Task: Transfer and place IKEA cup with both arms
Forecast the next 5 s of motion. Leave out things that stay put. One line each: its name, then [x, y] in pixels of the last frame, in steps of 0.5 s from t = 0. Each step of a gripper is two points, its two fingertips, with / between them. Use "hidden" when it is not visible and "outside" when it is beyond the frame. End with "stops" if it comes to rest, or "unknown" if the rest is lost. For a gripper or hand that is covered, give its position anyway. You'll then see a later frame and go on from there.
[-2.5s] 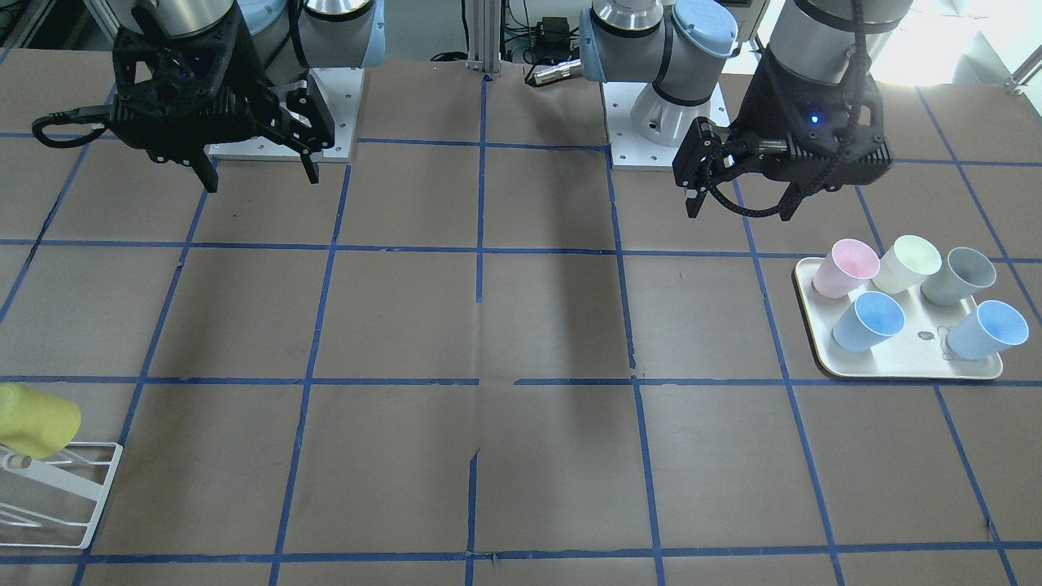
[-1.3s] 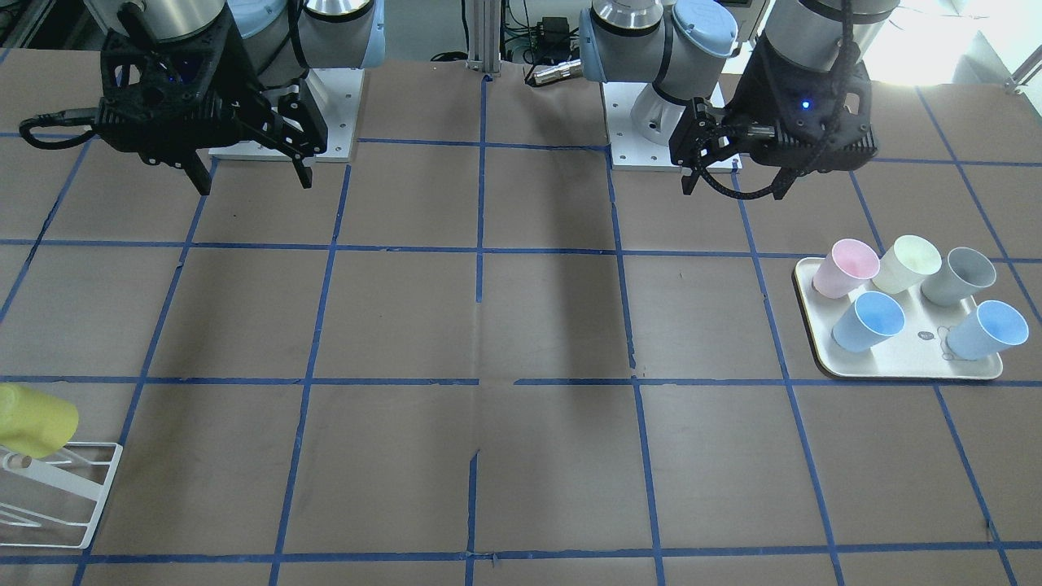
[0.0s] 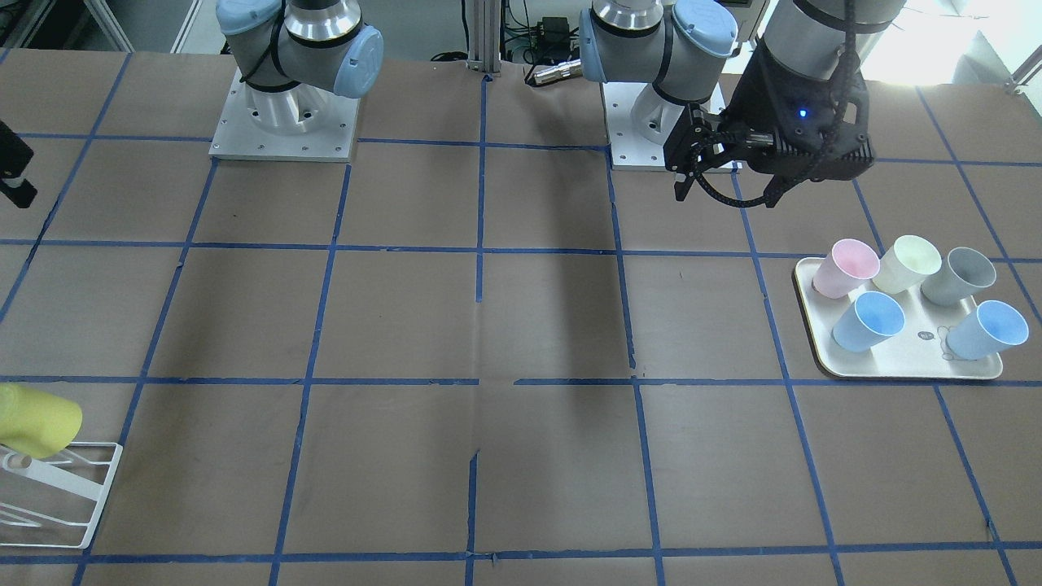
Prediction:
yellow plastic cup: [33, 420] [33, 420] [33, 420] [33, 420] [33, 422] [34, 423] [35, 423] [36, 423] [30, 401] [18, 354] [5, 307]
robot's left gripper: [761, 203]/[680, 197] [715, 205]/[639, 191] [707, 210]/[633, 195] [696, 211]/[624, 196] [700, 217]/[627, 202] [702, 220]/[629, 204] [702, 218]/[629, 204] [710, 218]/[639, 206] [709, 217]/[638, 206] [700, 216]/[631, 202] [690, 213]/[623, 197]
robot's right gripper: [31, 202]/outside outside [9, 348]/outside [28, 389]/outside [39, 399]/outside [44, 401]/outside [51, 405]/outside [49, 407]/outside [41, 406]/outside [21, 383]/outside outside

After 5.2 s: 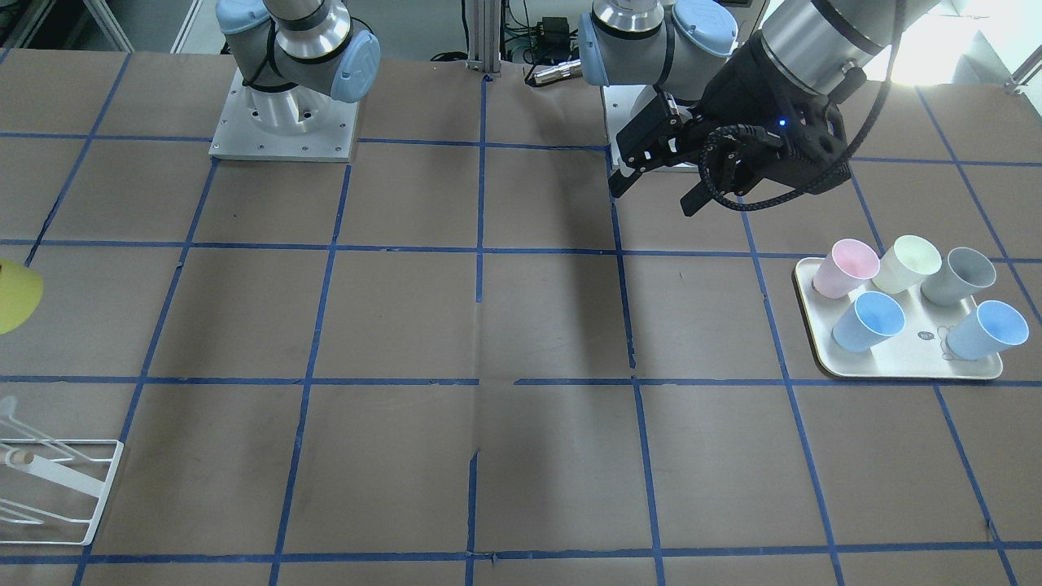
yellow plastic cup: [2, 293] [86, 246] [167, 200] [237, 154] [306, 113] [353, 117] [363, 117] [372, 117] [383, 116] stops
robot's left gripper: [680, 211]/[615, 193] [626, 175]/[572, 136] [546, 150]/[520, 82] [498, 154]/[492, 78] [454, 149]/[452, 72] [429, 145]/[436, 74] [429, 174]/[437, 114] [425, 190]/[432, 137] [400, 165]/[403, 112] [391, 143]/[393, 104] [389, 142]/[390, 116]
robot's right gripper: outside [67, 226]/[20, 235] [165, 174]/[146, 195] [209, 114]/[213, 138] [286, 92]/[292, 116] [340, 98]/[341, 122] [347, 100]/[347, 123] [356, 97]/[355, 121] [370, 97]/[367, 121] stops

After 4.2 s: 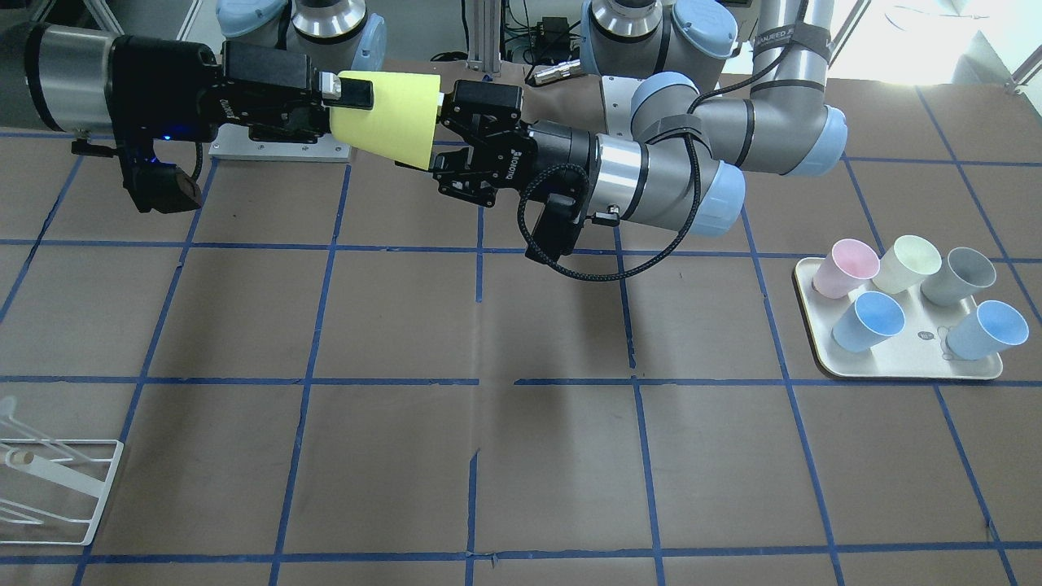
yellow plastic cup: [388, 116] [388, 116] [388, 116] [389, 109] [393, 104] [410, 134] [436, 179] [508, 310] [595, 346] [686, 351] [777, 343]
robot's left gripper: [396, 154]/[398, 104] [390, 142]/[391, 107] [389, 135]/[389, 124] [392, 129]/[393, 123] [394, 129]/[394, 126] [414, 146]/[414, 143] [455, 237]/[454, 234] [522, 333]/[520, 332] [604, 380]/[602, 380] [726, 363]/[723, 363] [891, 314]/[888, 313]
robot's right gripper: [371, 97]/[368, 121] [371, 97]/[368, 121] [371, 97]/[368, 121] [369, 97]/[366, 122] [361, 91]/[357, 125] [325, 101]/[327, 134] [266, 121]/[251, 152] [273, 159]/[220, 168] [299, 192]/[226, 185] [274, 194]/[197, 180] [286, 210]/[202, 200]

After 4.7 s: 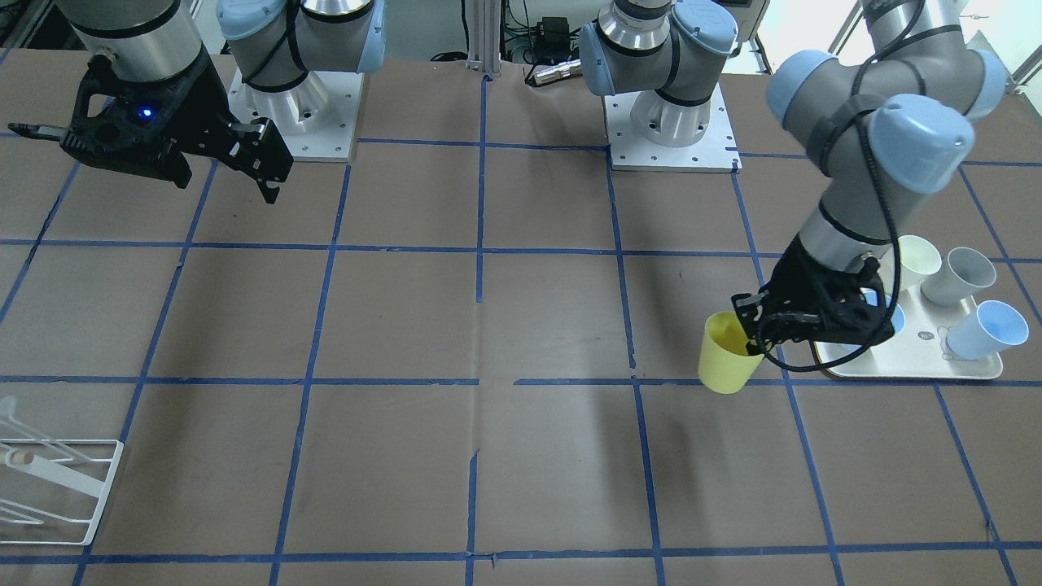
yellow plastic cup: [729, 353] [819, 333] [909, 313] [951, 307] [944, 314] [941, 322] stops
robot's left gripper: [799, 340]/[796, 340] [954, 299]/[951, 299] [987, 307]/[985, 306] [969, 310]/[967, 309] [958, 318]/[955, 317] [982, 330]/[941, 313] [1005, 327]/[953, 307] [1010, 317]/[950, 298] [911, 290]/[834, 280] [780, 210]/[699, 207] [774, 199]/[695, 199]
robot's right gripper: [271, 201]/[190, 188] [292, 215]/[207, 208] [295, 209]/[209, 206] stops

